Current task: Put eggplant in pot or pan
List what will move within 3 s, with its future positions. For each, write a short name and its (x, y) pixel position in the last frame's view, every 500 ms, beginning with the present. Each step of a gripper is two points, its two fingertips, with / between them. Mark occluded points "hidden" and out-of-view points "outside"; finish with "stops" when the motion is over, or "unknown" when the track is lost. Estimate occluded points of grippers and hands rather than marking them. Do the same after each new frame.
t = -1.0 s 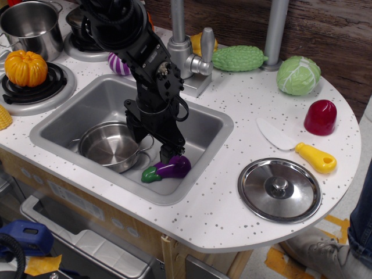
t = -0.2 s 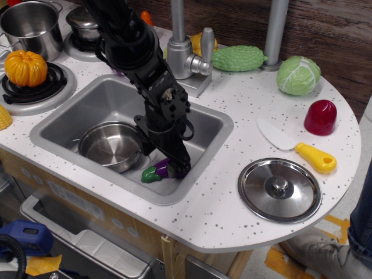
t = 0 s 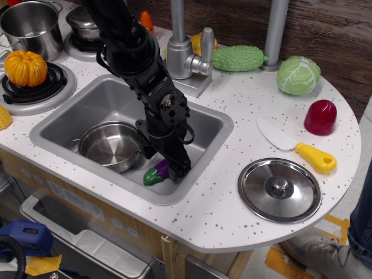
purple toy eggplant: (164, 170) (164, 171) (164, 168) (160, 165) (137, 144) (98, 128) (105, 140)
black robot gripper: (148, 158)/(174, 180) (149, 162)/(174, 183) (155, 162)/(176, 174) (149, 160)/(172, 173) (127, 139)/(149, 156) (91, 121)/(110, 139) (86, 122)/(107, 143)

